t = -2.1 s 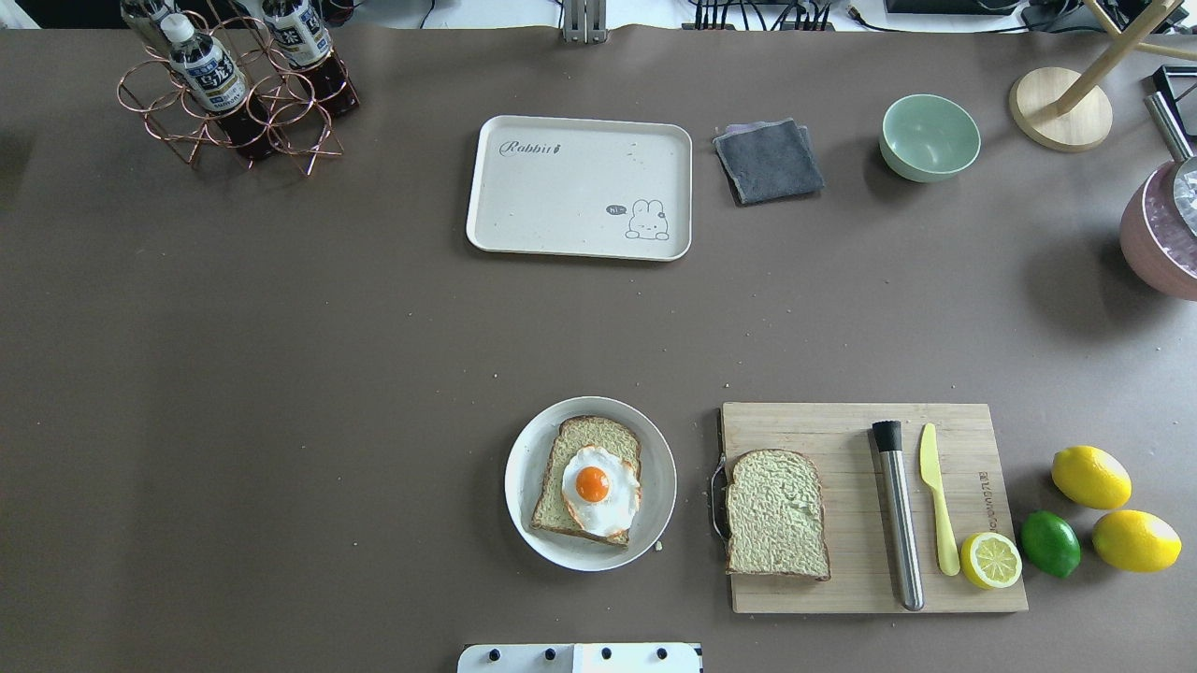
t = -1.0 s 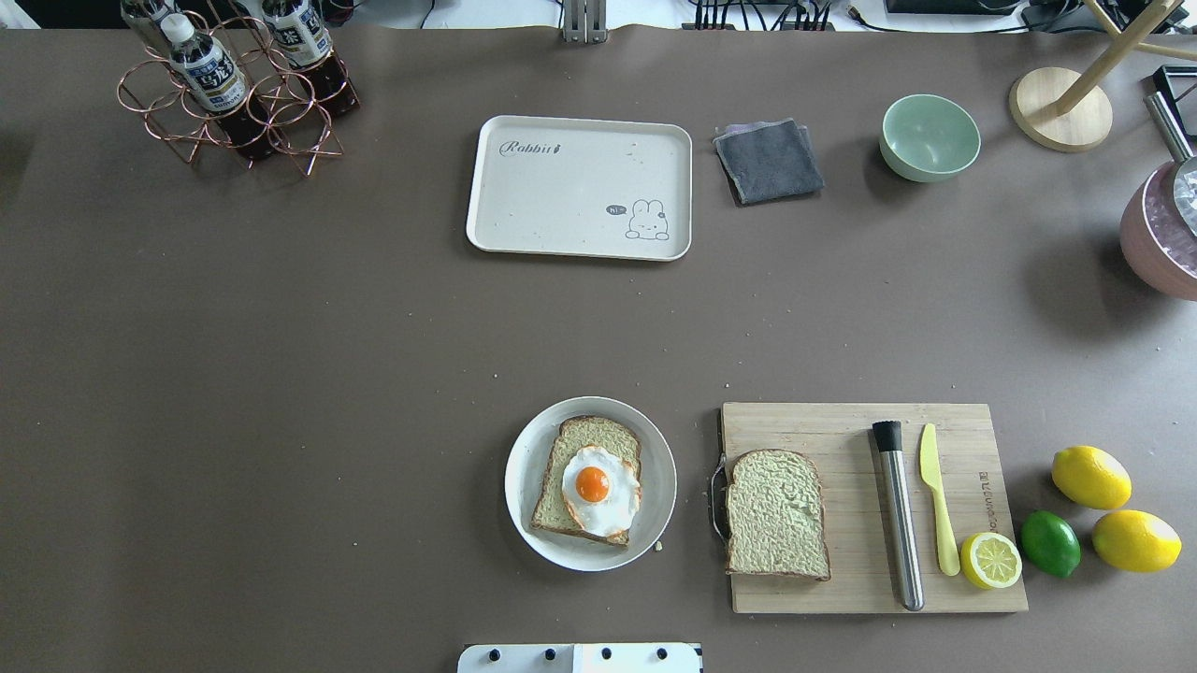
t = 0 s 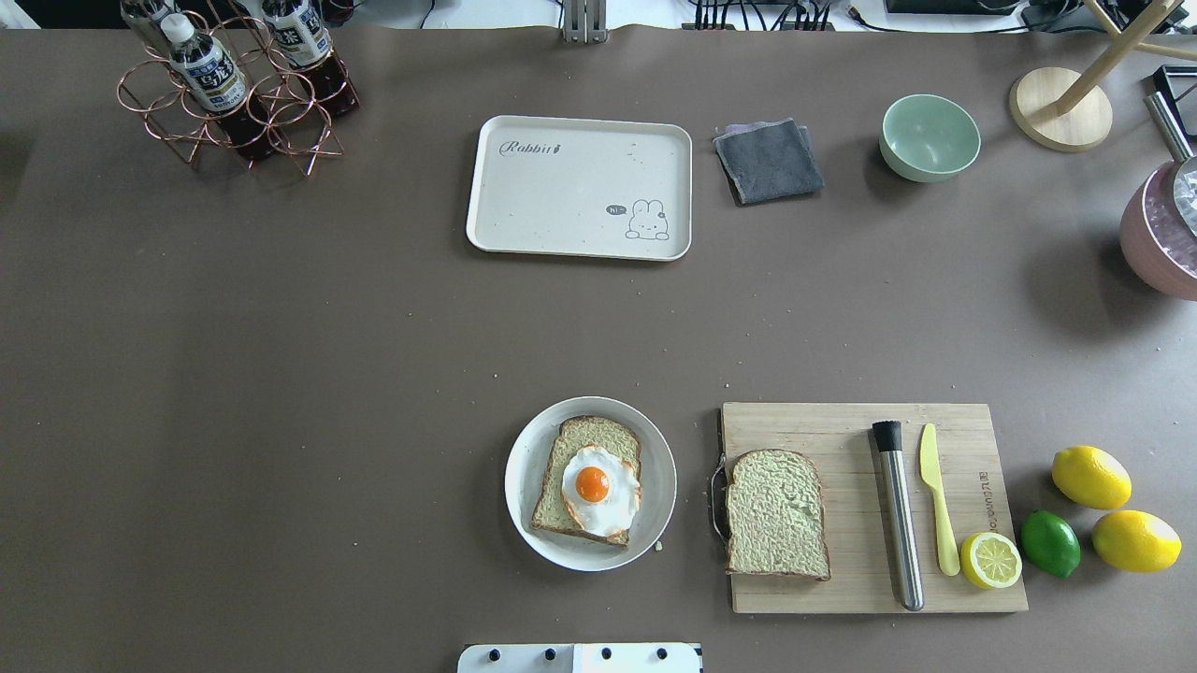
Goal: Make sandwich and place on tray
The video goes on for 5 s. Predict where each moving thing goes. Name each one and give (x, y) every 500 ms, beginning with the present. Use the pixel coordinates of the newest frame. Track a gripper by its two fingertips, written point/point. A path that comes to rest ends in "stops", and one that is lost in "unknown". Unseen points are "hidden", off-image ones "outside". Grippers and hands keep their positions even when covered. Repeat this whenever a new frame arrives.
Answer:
robot's left gripper: outside outside outside outside (20, 184)/(90, 193) (240, 252)/(309, 252) (344, 304)/(413, 303) (362, 315)/(430, 314) stops
robot's right gripper: outside outside outside outside (1084, 262)/(1147, 268) (934, 348)/(1000, 361) (847, 452)/(916, 462) (820, 510)/(883, 515) (813, 541)/(853, 545) (799, 545)/(831, 548) (810, 537)/(814, 537)

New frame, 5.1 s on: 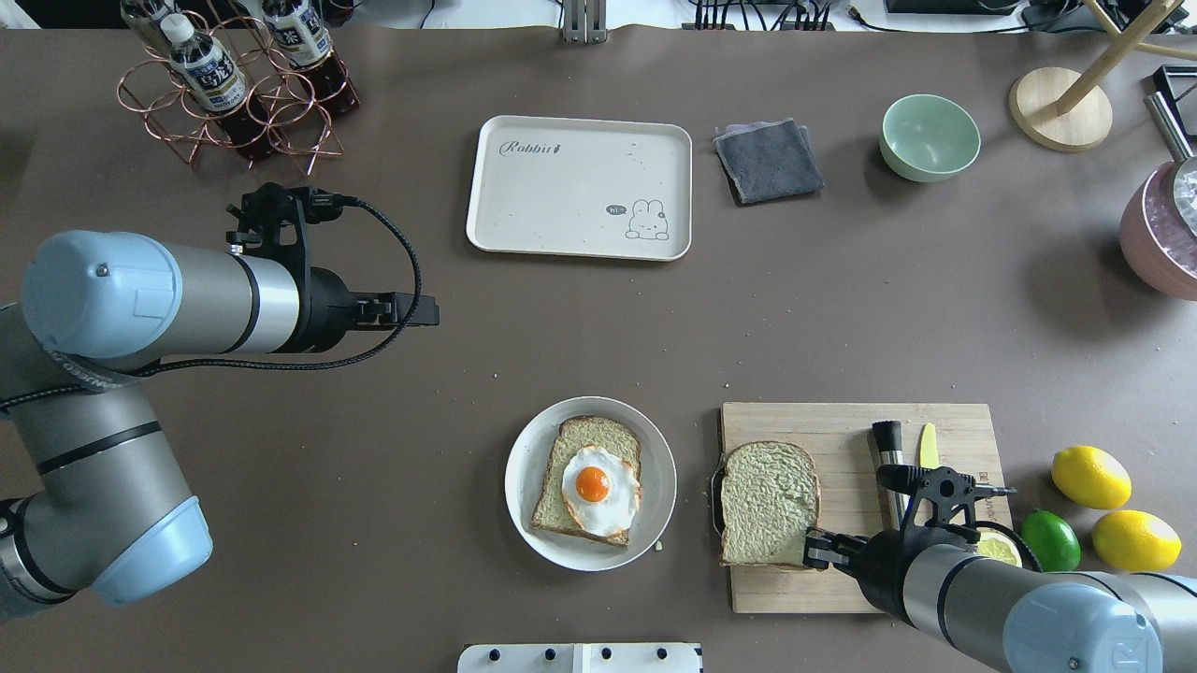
plain bread slice: (769, 505) (715, 483) (662, 461) (610, 440) (596, 459) (588, 470) (580, 464) (582, 467) (589, 476) stops
robot's right gripper: (810, 534)/(814, 534) (809, 497)/(812, 498) (744, 465)/(746, 465) (647, 468)/(650, 468) (629, 492)/(632, 492) (623, 500)/(626, 501) (617, 494)/(620, 495) (621, 495)/(624, 495) (623, 507)/(626, 508) (626, 513)/(629, 513) (606, 500)/(652, 509)

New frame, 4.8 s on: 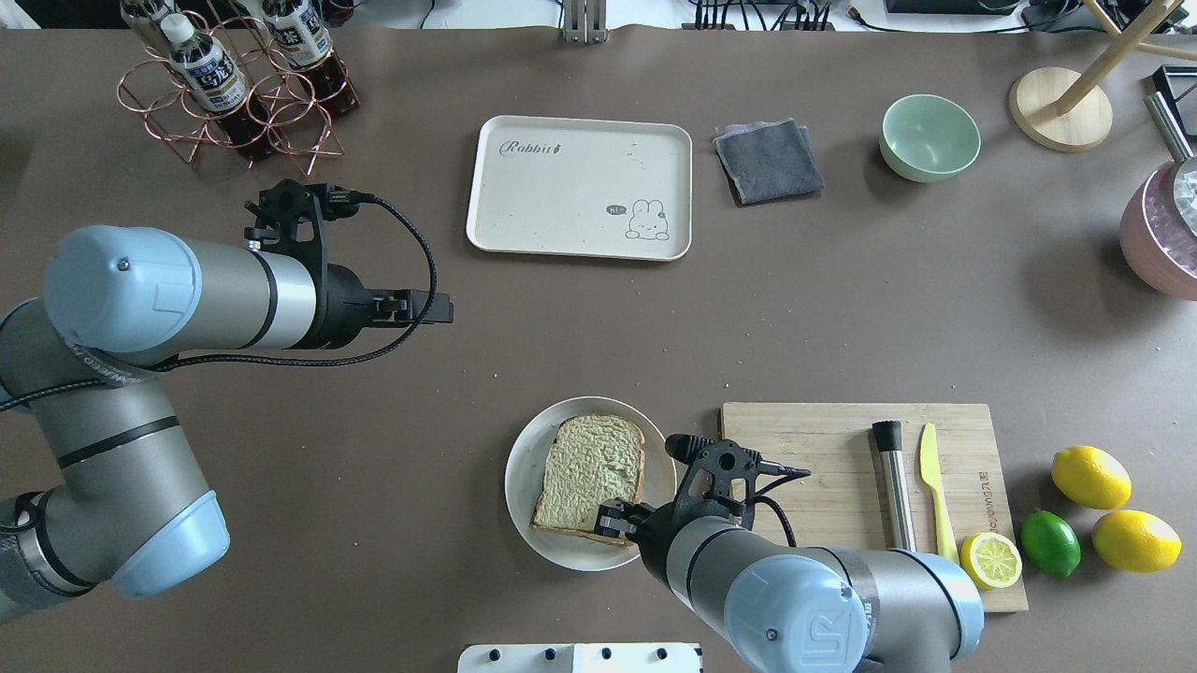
robot's left gripper: (379, 313)/(447, 312) (378, 316)/(447, 315) (388, 351)/(456, 348) (421, 408)/(487, 400) (463, 451)/(511, 444) (484, 457)/(516, 452) (492, 467)/(524, 462) (497, 474)/(526, 471) (503, 475)/(521, 473) stops
robot's right gripper: (622, 508)/(635, 511) (606, 465)/(674, 481) (679, 359)/(752, 377) (802, 270)/(880, 272) (925, 241)/(1004, 233) (949, 243)/(1028, 232) stops

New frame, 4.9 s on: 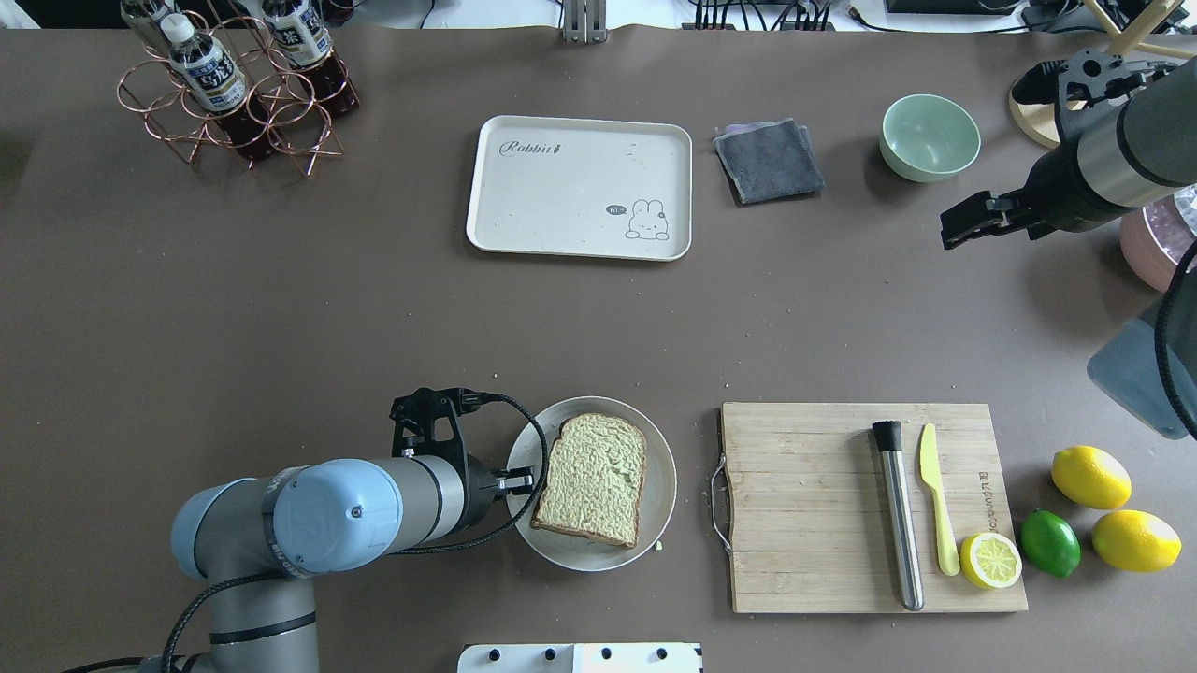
plain bread slice: (591, 480) (597, 475) (604, 450) (594, 340) (584, 227) (588, 173) (593, 168) (598, 163) stops
white round plate: (591, 482) (596, 479) (601, 456) (593, 347) (584, 234) (586, 180) (589, 177) stops
brown-crusted bread slice: (589, 480) (594, 477) (600, 454) (592, 346) (583, 235) (586, 182) (591, 178) stops
robot's left gripper: (507, 478)/(516, 477) (516, 476)/(518, 476) (521, 437)/(523, 437) (500, 339)/(502, 339) (504, 230)/(506, 230) (508, 159)/(510, 159) (521, 162)/(523, 161) (508, 156)/(549, 151) (465, 163)/(530, 154) (333, 170)/(404, 169) (56, 152)/(130, 168)
robot's right gripper: (945, 241)/(1023, 231) (947, 241)/(1026, 231) (969, 234)/(1049, 226) (1009, 257)/(1088, 249) (1070, 250)/(1150, 239) (1095, 245)/(1175, 233) (1103, 247)/(1183, 237) (1119, 251)/outside (1146, 275)/outside outside outside

